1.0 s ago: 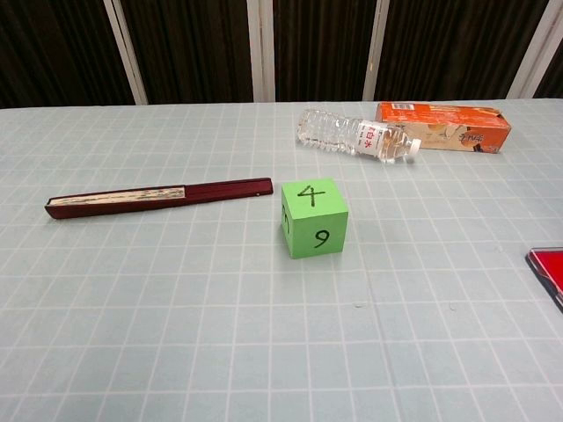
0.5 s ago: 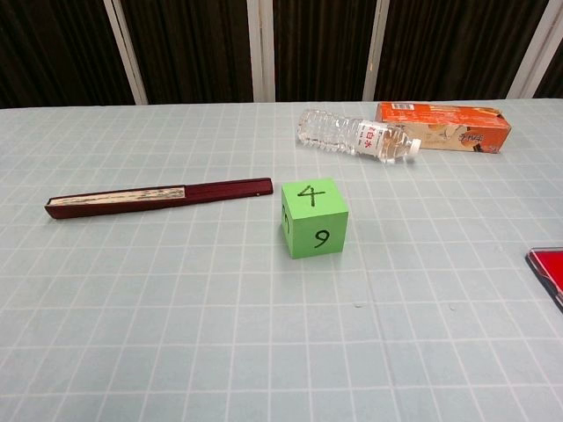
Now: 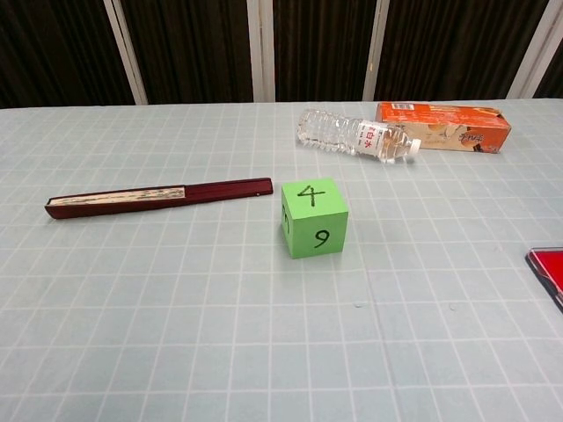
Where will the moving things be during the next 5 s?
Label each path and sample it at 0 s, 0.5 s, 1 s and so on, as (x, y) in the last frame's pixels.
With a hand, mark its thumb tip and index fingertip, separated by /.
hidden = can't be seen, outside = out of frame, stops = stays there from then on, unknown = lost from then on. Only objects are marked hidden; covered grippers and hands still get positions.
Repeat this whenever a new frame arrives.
green numbered cube: (314, 218) (314, 218) (314, 218) (314, 218) (314, 218) (314, 218) (315, 221) (317, 225) (321, 236) (324, 241) (312, 256)
five-fingered robot hand: outside (553, 173)/(491, 141) (441, 177)/(398, 157) (366, 184)/(335, 171) (356, 173)/(327, 173) (356, 171)/(330, 178) (353, 174)/(329, 181) (360, 177)/(338, 188) (380, 190)/(351, 205) (400, 202)/(367, 225) (391, 236)/(353, 263)

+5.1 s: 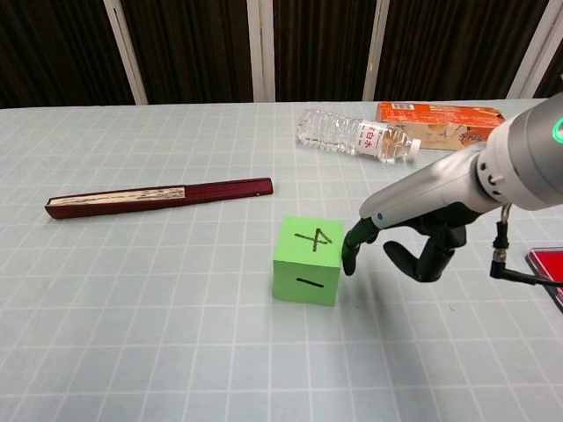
green numbered cube: (309, 260) (294, 270) (283, 268) (276, 261) (270, 240) (267, 232) (262, 224) (265, 218) stops
five-fingered robot hand: (388, 245)/(348, 273) (356, 285)/(315, 316) (315, 291)/(270, 320) (282, 282)/(230, 304) (264, 258)/(219, 274) (243, 254)/(201, 268) (224, 237)/(188, 251) (247, 224)/(207, 240) (339, 212)/(283, 234) (466, 104)/(404, 105) outside

